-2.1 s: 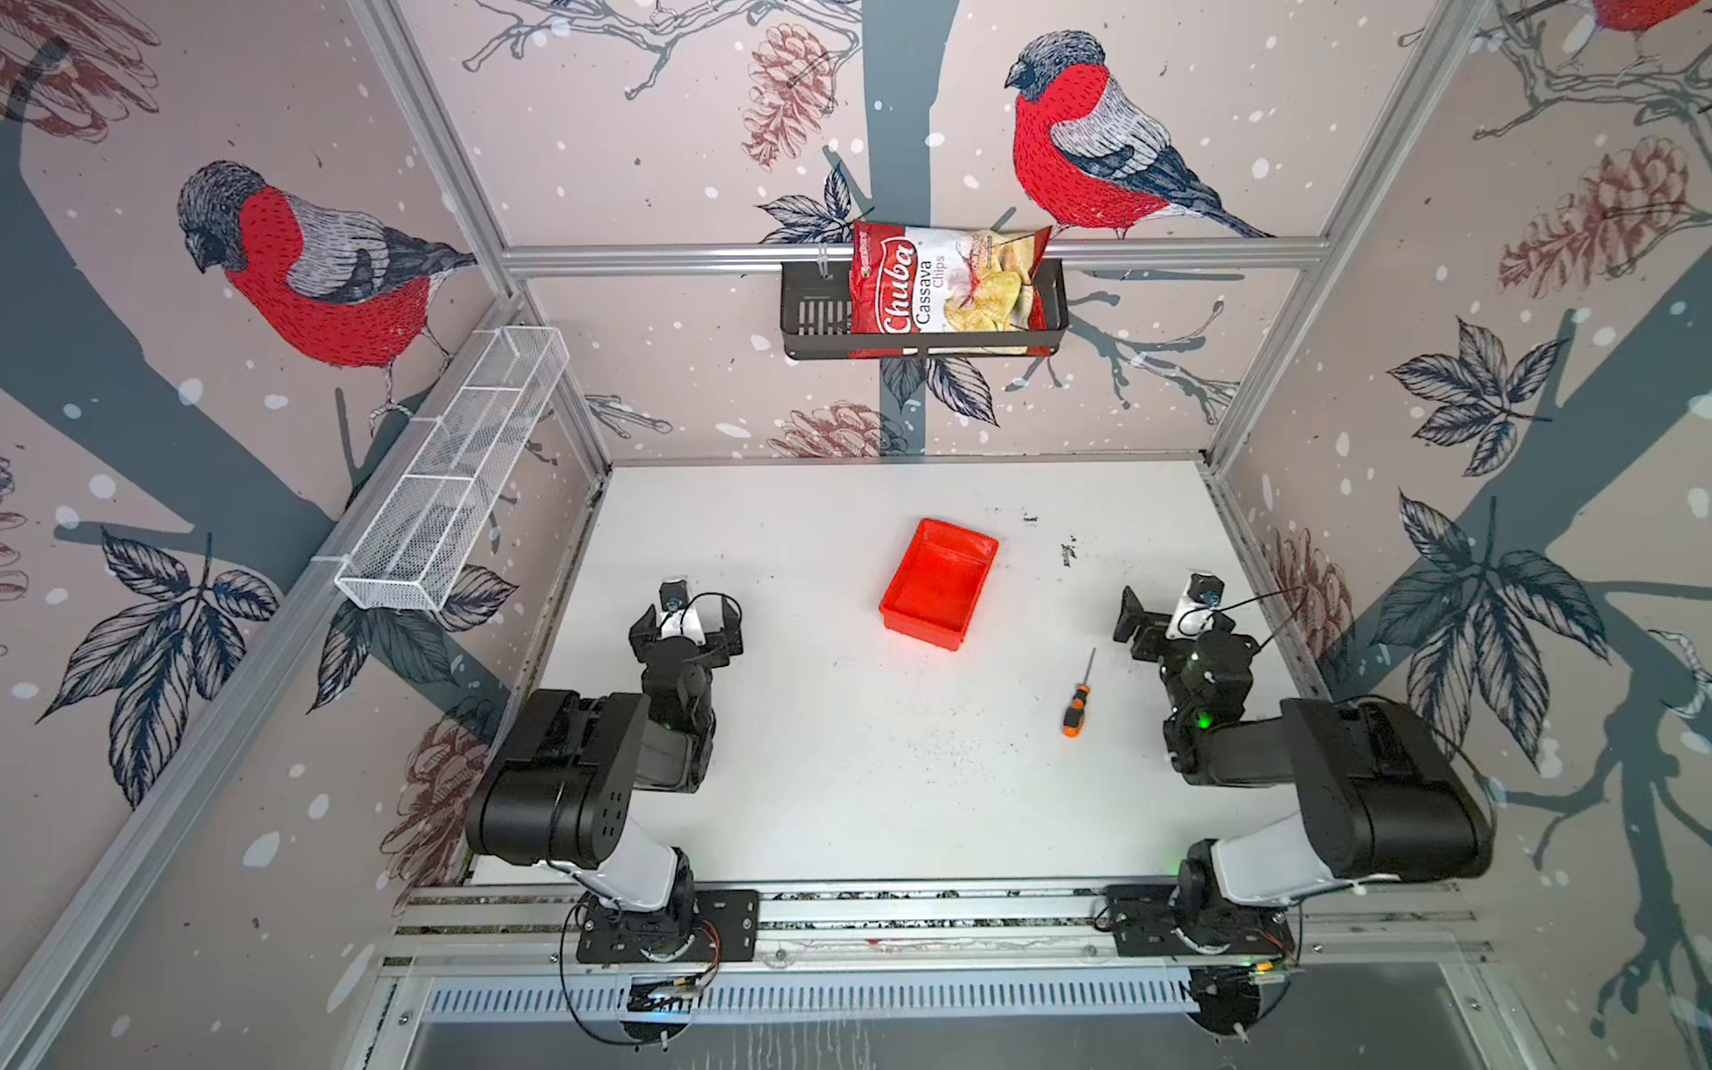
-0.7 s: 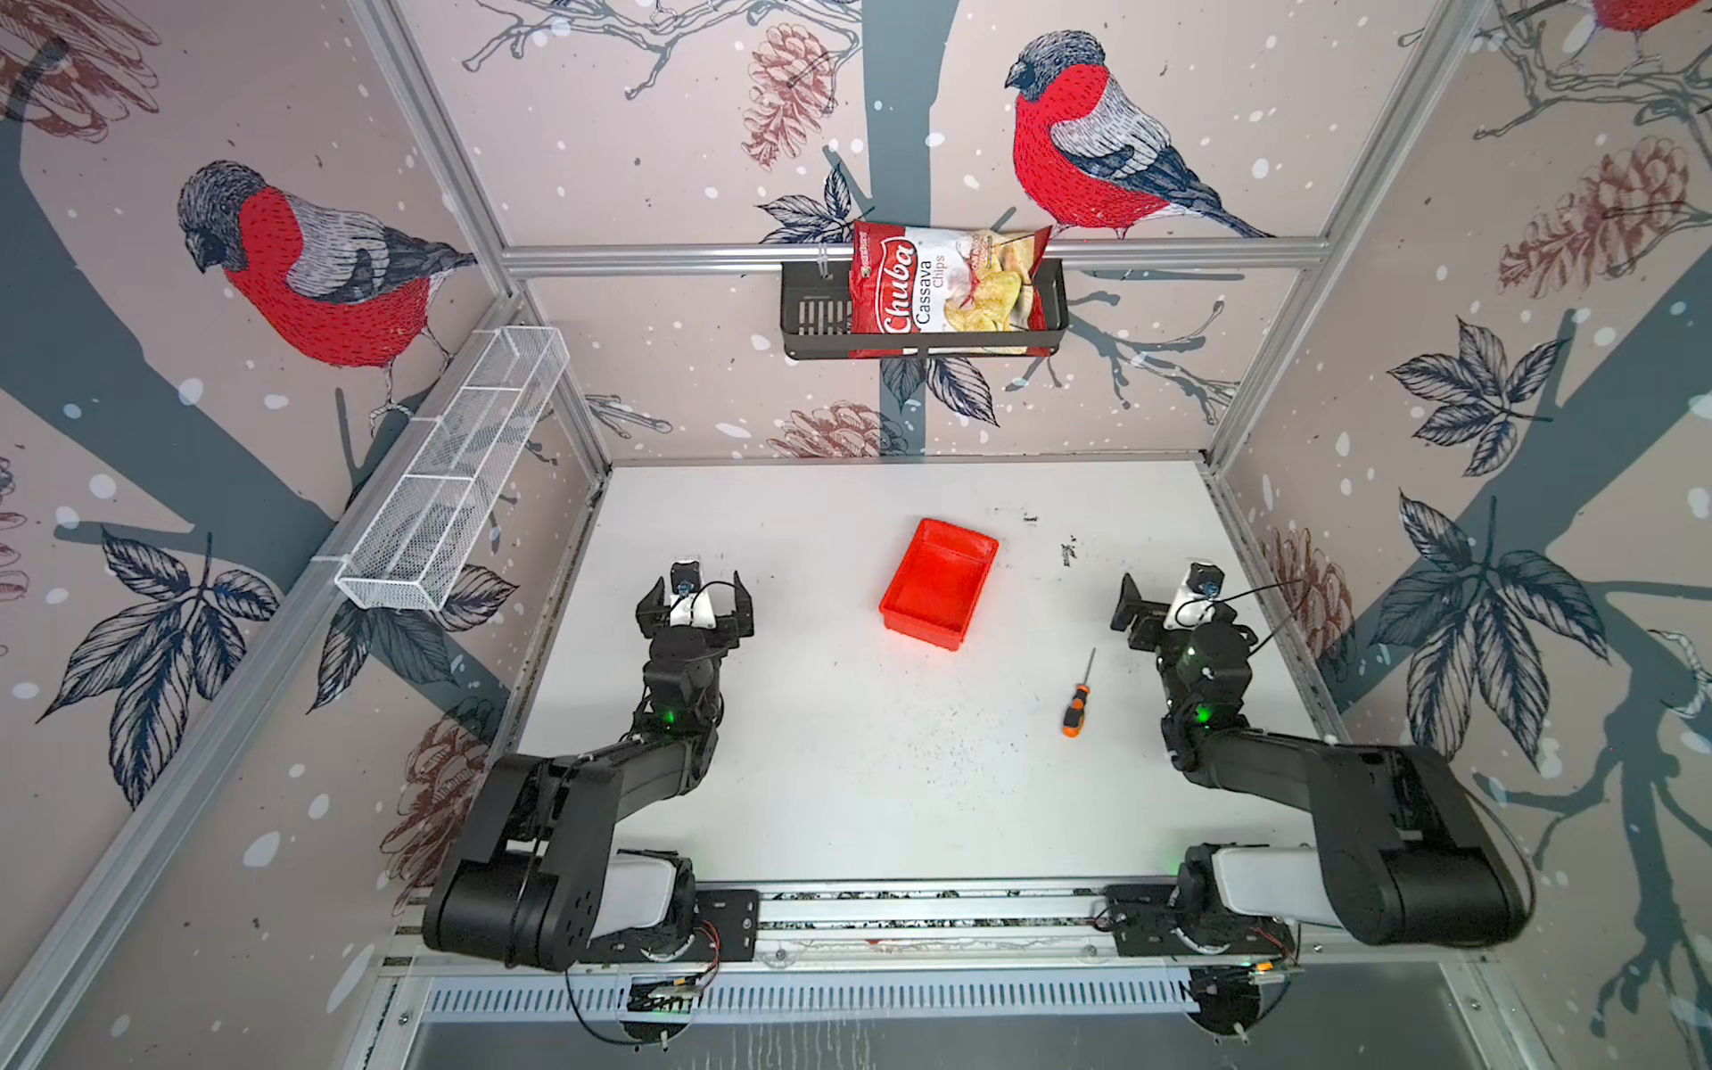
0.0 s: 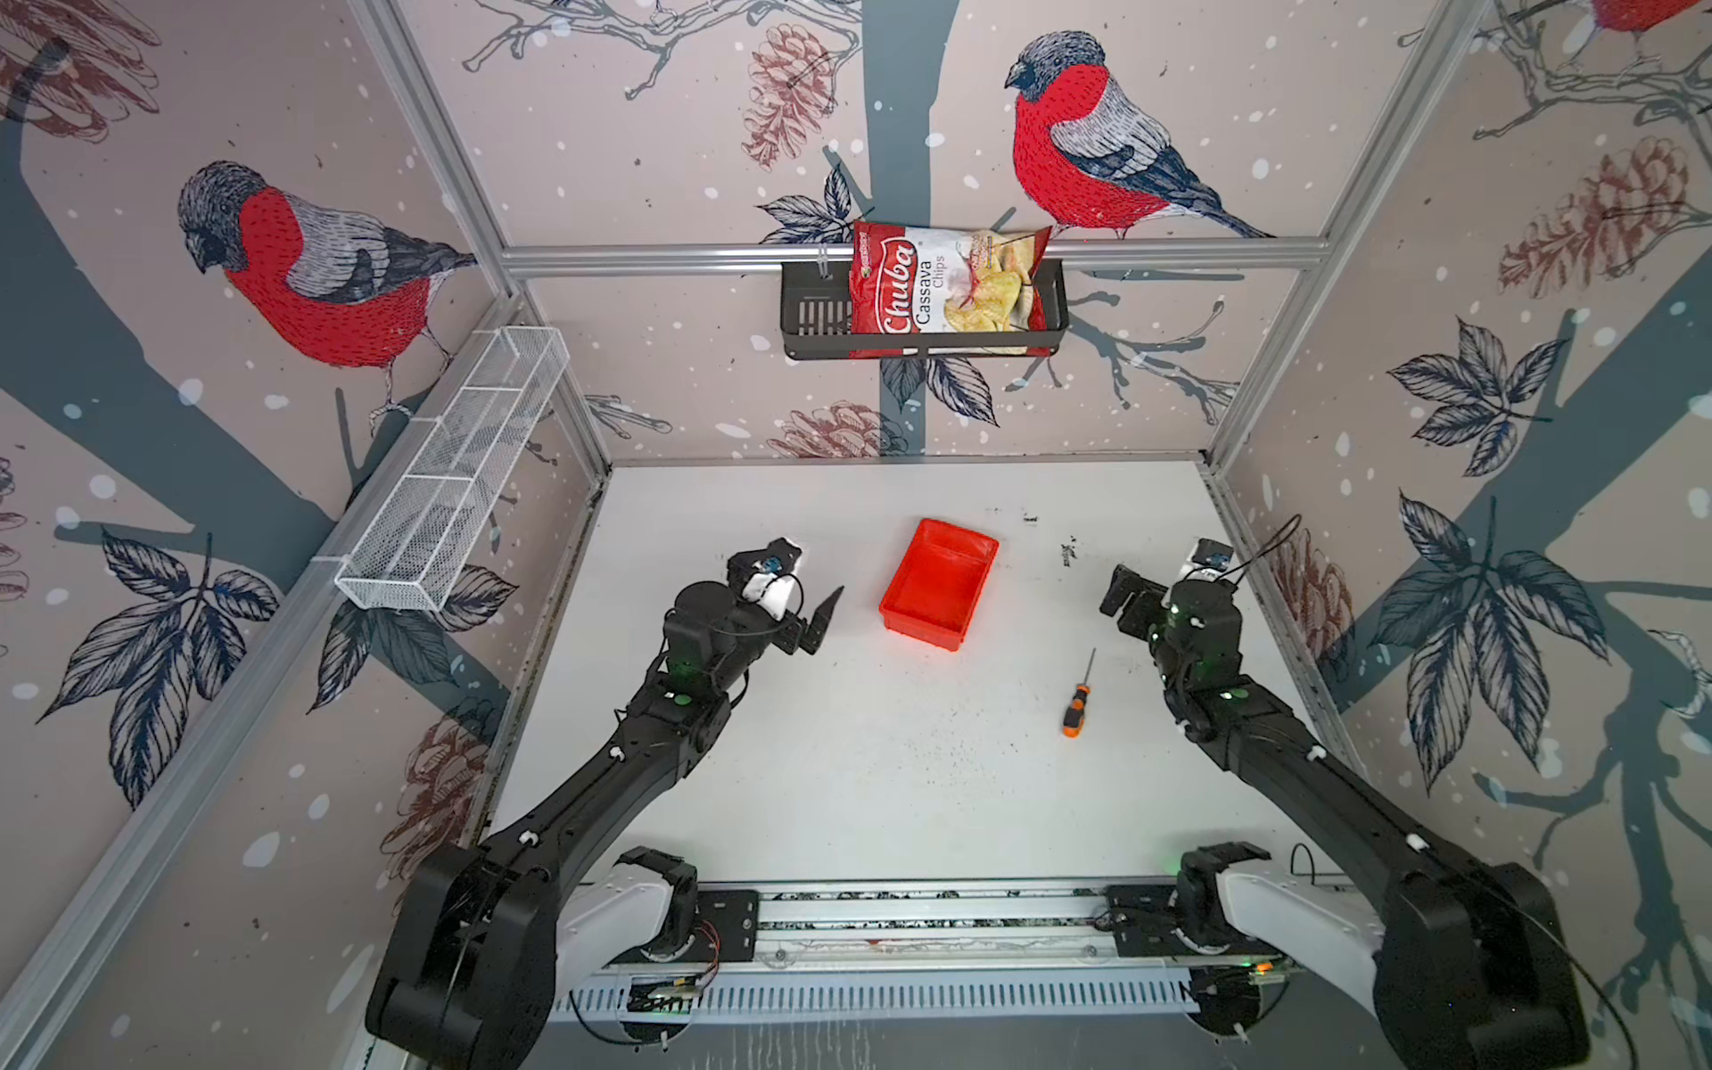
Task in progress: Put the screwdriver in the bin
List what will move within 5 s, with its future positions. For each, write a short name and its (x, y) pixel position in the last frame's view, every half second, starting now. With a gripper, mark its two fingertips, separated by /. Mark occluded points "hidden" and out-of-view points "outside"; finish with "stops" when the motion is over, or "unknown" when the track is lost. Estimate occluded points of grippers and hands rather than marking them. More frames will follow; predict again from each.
orange and black screwdriver: (1078, 698) (1078, 698) (1078, 698) (1078, 698) (1078, 693) (1075, 666) (1070, 586) (1035, 556) (1008, 554) stops
left gripper: (781, 543)/(843, 586) (861, 599)/(893, 663) (872, 610)/(899, 671) (872, 610)/(899, 671) (872, 605)/(899, 666) (880, 591)/(904, 655) (893, 556)/(939, 607) (942, 540)/(976, 564) (986, 554)/(1010, 576) (997, 559)/(1017, 578) (1000, 562)/(1011, 574)
right gripper: (1116, 564)/(1172, 578) (1065, 637)/(1107, 645) (1062, 669)/(1105, 677) (1066, 673)/(1098, 679) (1075, 674)/(1089, 677) (1073, 647)/(1086, 650) (1070, 556)/(1083, 556) (1041, 519)/(1049, 516) (1007, 519)/(1017, 514) stops

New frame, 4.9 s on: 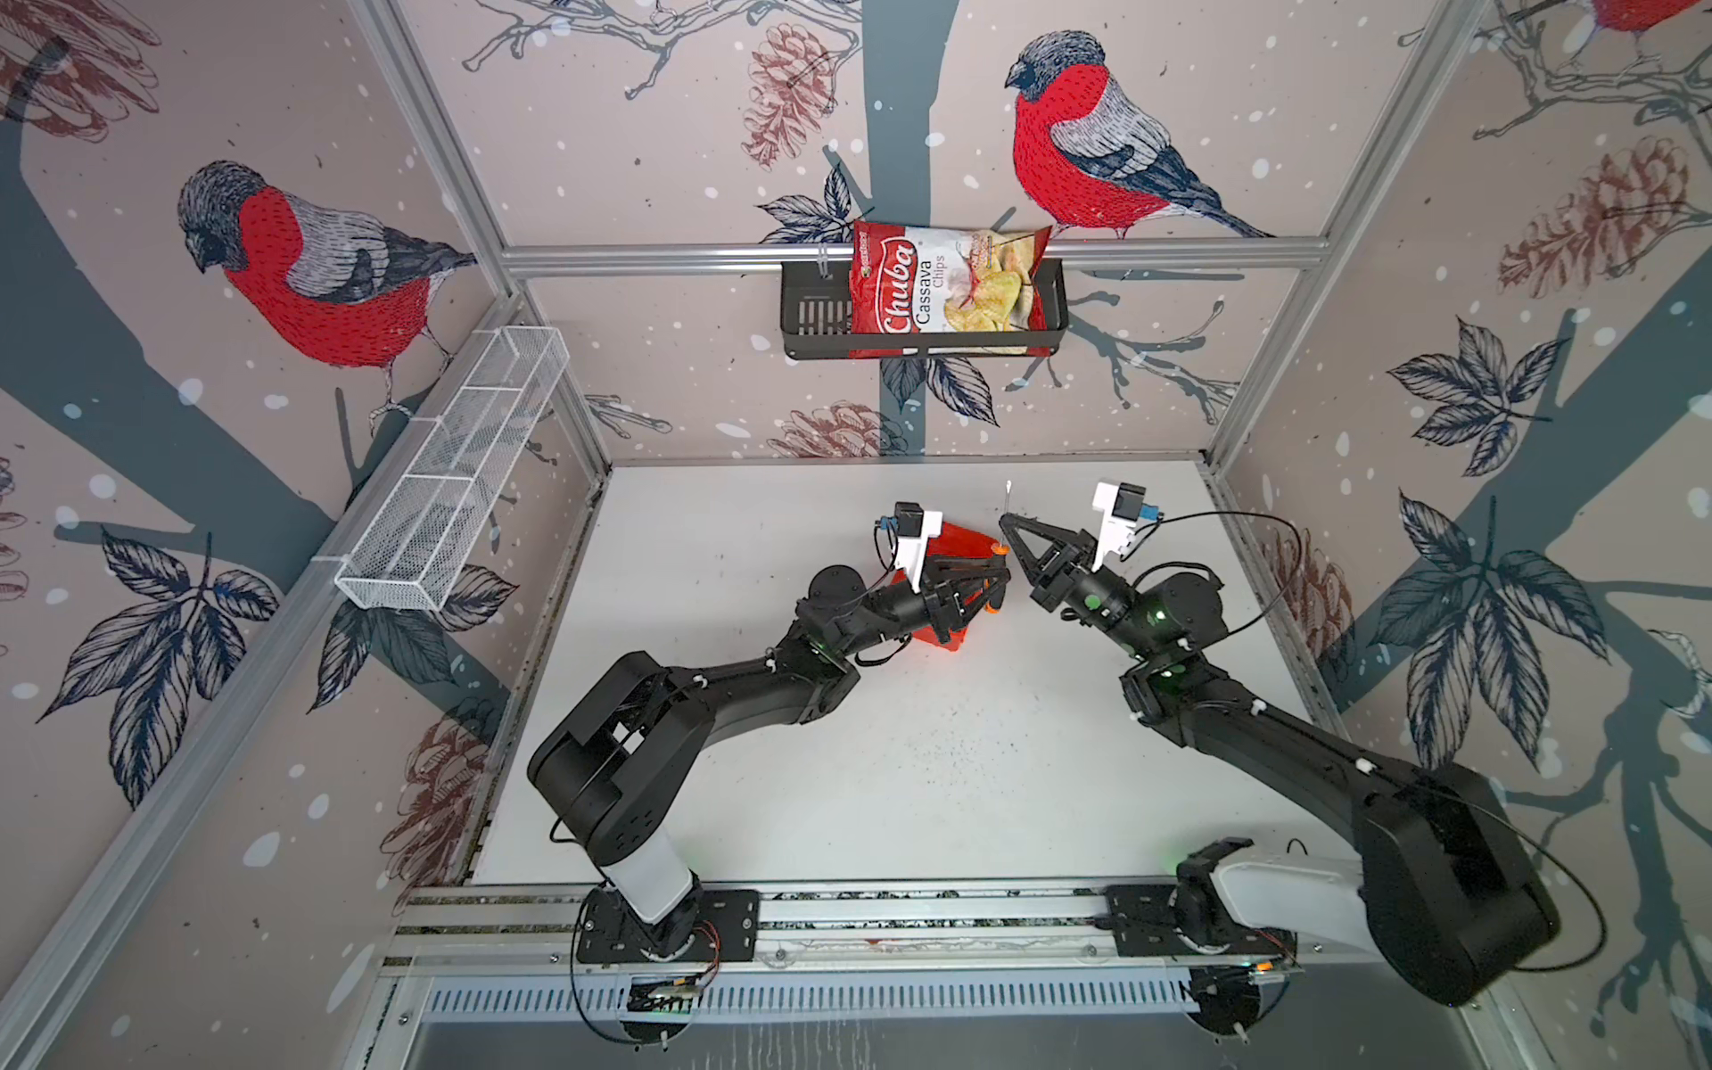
orange and black screwdriver: (1003, 554) (1000, 554) (995, 556) (988, 559) (955, 550) (939, 548) (925, 573) stops
left gripper: (1000, 562)/(1011, 575) (1000, 562)/(1009, 570) (998, 562)/(1006, 570) (991, 562)/(999, 570) (950, 552)/(965, 558) (931, 548)/(947, 554) (923, 575)/(939, 581) (917, 580)/(934, 589) (915, 580)/(945, 594) (915, 572)/(955, 588) (903, 551)/(946, 560)
right gripper: (998, 519)/(1009, 514) (998, 516)/(1006, 511) (990, 524)/(1000, 516) (985, 531)/(1003, 516) (996, 532)/(1038, 514) (998, 575)/(1057, 551) (985, 607)/(1046, 575) (987, 610)/(1046, 578) (994, 606)/(1052, 574) (1011, 591)/(1070, 562) (1082, 549)/(1145, 550)

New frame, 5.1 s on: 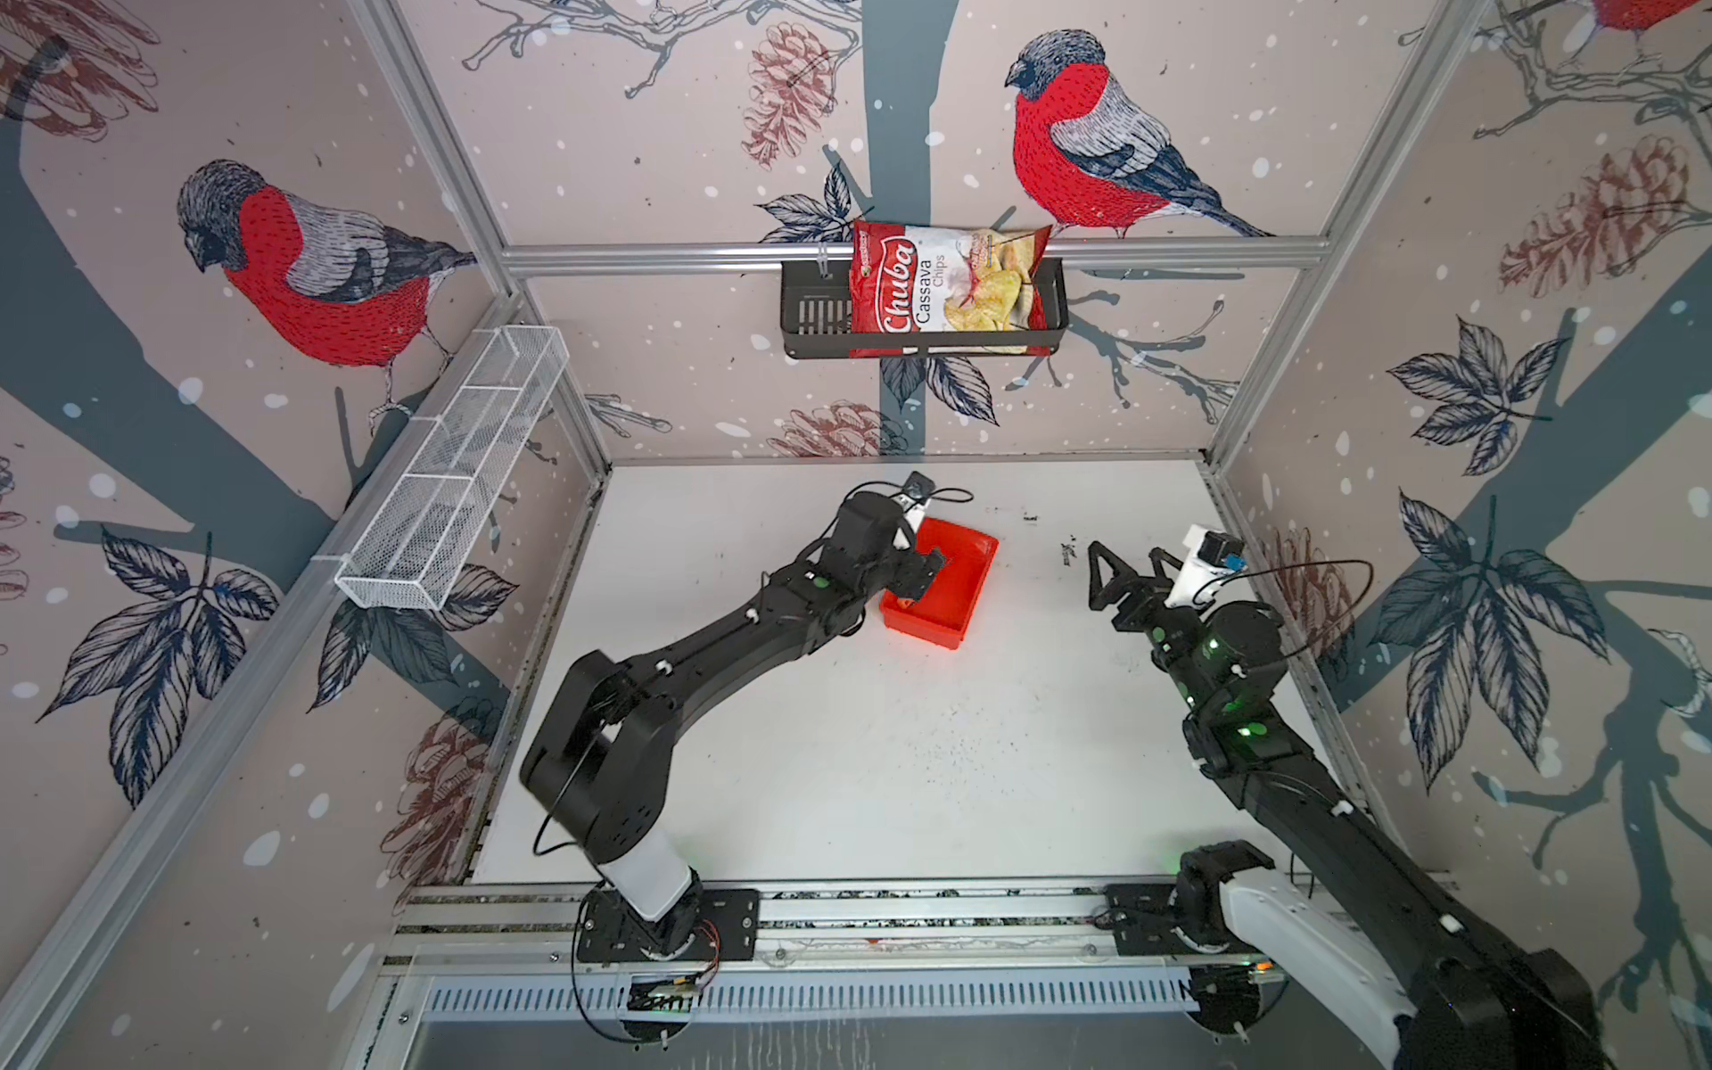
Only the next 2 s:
left gripper: (902, 548)/(944, 556) (732, 572)/(805, 578) (667, 589)/(747, 589) (639, 605)/(720, 597) (639, 605)/(720, 597)
right gripper: (1091, 543)/(1156, 548) (1104, 558)/(1168, 563) (1127, 573)/(1190, 577) (1153, 588)/(1214, 591) (1149, 586)/(1208, 589)

